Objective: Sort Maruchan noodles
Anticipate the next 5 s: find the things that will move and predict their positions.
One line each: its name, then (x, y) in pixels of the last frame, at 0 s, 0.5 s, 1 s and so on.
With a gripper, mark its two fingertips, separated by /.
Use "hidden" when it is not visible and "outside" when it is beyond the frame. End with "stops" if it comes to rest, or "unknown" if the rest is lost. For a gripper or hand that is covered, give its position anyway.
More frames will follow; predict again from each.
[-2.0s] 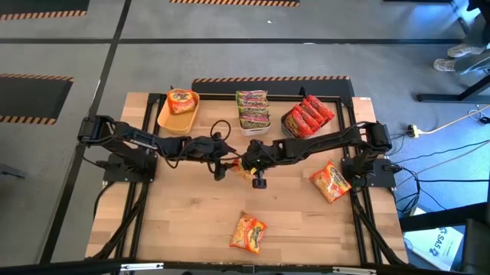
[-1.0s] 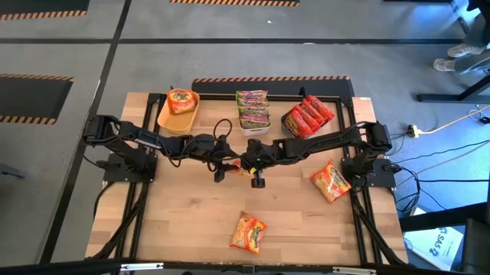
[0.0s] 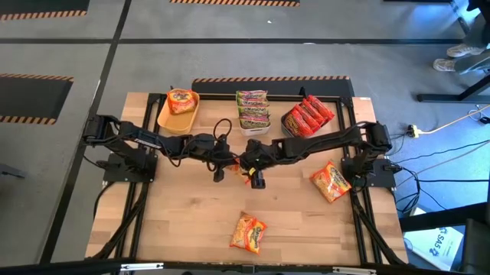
orange noodle packet: (241, 168) (245, 165) (249, 163) (252, 160) (250, 160) (247, 163) (241, 159) (241, 158) (235, 154) (205, 124) (188, 107)
robot's left gripper: (240, 163)/(240, 163) (239, 165)/(239, 165) (242, 162)/(242, 162) (245, 153)/(245, 153) (246, 150)/(246, 151) (231, 151)/(231, 159) (238, 149)/(237, 162) (239, 151)/(239, 161) (237, 154)/(237, 156) (204, 123)/(204, 125) (185, 108)/(185, 110)
robot's right gripper: (242, 174)/(241, 163) (261, 172)/(261, 162) (267, 173)/(269, 164) (257, 172)/(258, 157) (246, 166)/(247, 158) (248, 166)/(248, 164) (239, 161)/(239, 159) (239, 160)/(239, 158) (240, 165)/(240, 156) (249, 165)/(249, 153) (246, 170)/(245, 159)

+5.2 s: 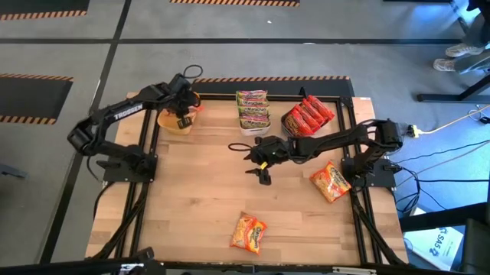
orange noodle packet: (248, 233) (248, 233) (248, 233) (248, 233) (248, 233) (248, 233) (248, 233) (245, 221) (240, 196) stops
robot's left gripper: (186, 109)/(187, 111) (193, 107)/(194, 109) (191, 107)/(193, 111) (184, 102)/(188, 109) (201, 107)/(204, 114) (217, 167)/(216, 176) (227, 213)/(225, 222) (230, 218)/(230, 227) (222, 193)/(223, 202) (222, 180)/(223, 188) (223, 201)/(222, 210)
robot's right gripper: (245, 172)/(244, 160) (245, 176)/(244, 165) (245, 180)/(243, 168) (244, 180)/(243, 168) (245, 181)/(244, 170) (259, 216)/(258, 204) (264, 256)/(263, 244) (253, 226)/(255, 215) (258, 186)/(261, 176) (255, 204)/(257, 192) (264, 167)/(268, 156)

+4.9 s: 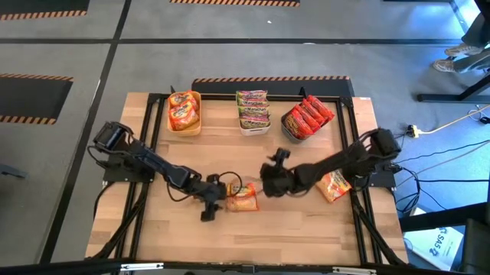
orange noodle packet: (242, 197) (241, 197) (242, 198) (242, 199) (242, 199) (242, 194) (230, 169) (205, 131) (193, 119) (188, 118) (187, 119)
robot's left gripper: (224, 200)/(223, 208) (230, 179)/(231, 187) (239, 181)/(238, 189) (238, 187)/(238, 193) (239, 192)/(239, 195) (240, 190)/(240, 191) (230, 164)/(230, 164) (205, 127)/(205, 127) (184, 109)/(184, 109) (188, 121)/(188, 121) (184, 119)/(186, 124)
robot's right gripper: (262, 170)/(266, 159) (256, 208)/(257, 196) (252, 212)/(253, 200) (253, 210)/(255, 198) (252, 210)/(254, 198) (257, 208)/(258, 196) (260, 178)/(262, 166) (258, 164)/(261, 154) (256, 168)/(258, 157) stops

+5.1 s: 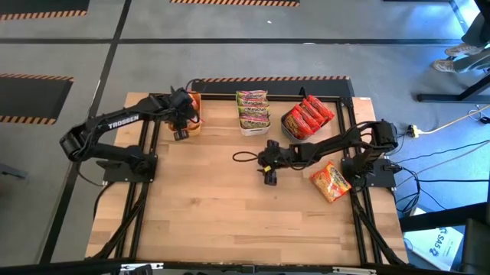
robot's left gripper: (184, 118)/(185, 124) (180, 115)/(181, 116) (181, 114)/(183, 119) (183, 118)/(185, 121) (178, 117)/(178, 117) (180, 125)/(180, 125) (183, 120)/(184, 124) (203, 119)/(206, 124) (229, 156)/(228, 162) (227, 172)/(226, 177) (230, 168)/(229, 174)
robot's right gripper: (257, 170)/(258, 159) (256, 170)/(257, 159) (256, 171)/(257, 160) (256, 171)/(257, 160) (254, 171)/(255, 160) (254, 171)/(255, 160) (254, 171)/(255, 160) (265, 170)/(267, 159) (321, 183)/(321, 182) (323, 187)/(323, 187) (316, 181)/(316, 181)

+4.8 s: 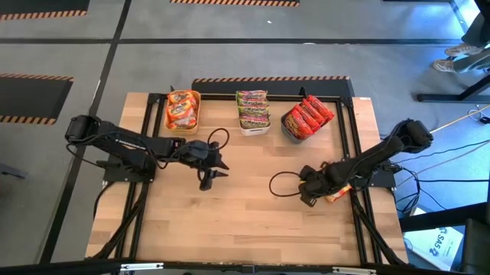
orange noodle packet: (331, 182) (323, 183) (296, 188) (264, 194) (259, 195) (260, 195) (261, 195) (259, 195) (258, 191) (232, 150) (207, 123)
robot's left gripper: (229, 170)/(228, 176) (231, 167)/(230, 173) (231, 167)/(230, 172) (231, 167)/(231, 172) (241, 169)/(241, 179) (255, 175)/(257, 182) (256, 183)/(258, 190) (256, 190)/(257, 194) (257, 190)/(257, 190) (233, 155)/(233, 155) (185, 101)/(185, 101)
robot's right gripper: (310, 187)/(310, 187) (336, 182)/(336, 182) (296, 185)/(296, 185) (255, 192)/(255, 192) (271, 194)/(271, 194) (275, 199)/(275, 199) (273, 201)/(273, 201) (271, 201)/(271, 201) (271, 200)/(271, 200) (269, 172)/(269, 172) (263, 156)/(263, 156)

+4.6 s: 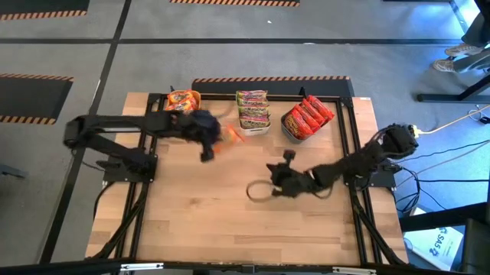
orange noodle packet: (226, 140) (203, 119) (184, 104) stops
robot's left gripper: (224, 142)/(224, 142) (184, 101)/(184, 101) (182, 111)/(182, 111) (183, 117)/(183, 119) (179, 114)/(180, 120) (185, 103)/(189, 109) (217, 131)/(217, 131) (214, 142)/(214, 143) (205, 143)/(205, 143) stops
robot's right gripper: (267, 166)/(267, 166) (263, 155)/(263, 155) (263, 156)/(263, 156) (263, 157)/(263, 157) (263, 157)/(263, 157) (261, 157)/(261, 157) (276, 153)/(276, 153) (292, 141)/(292, 141) (303, 135)/(303, 135) (304, 137)/(304, 137) (303, 140)/(303, 140)

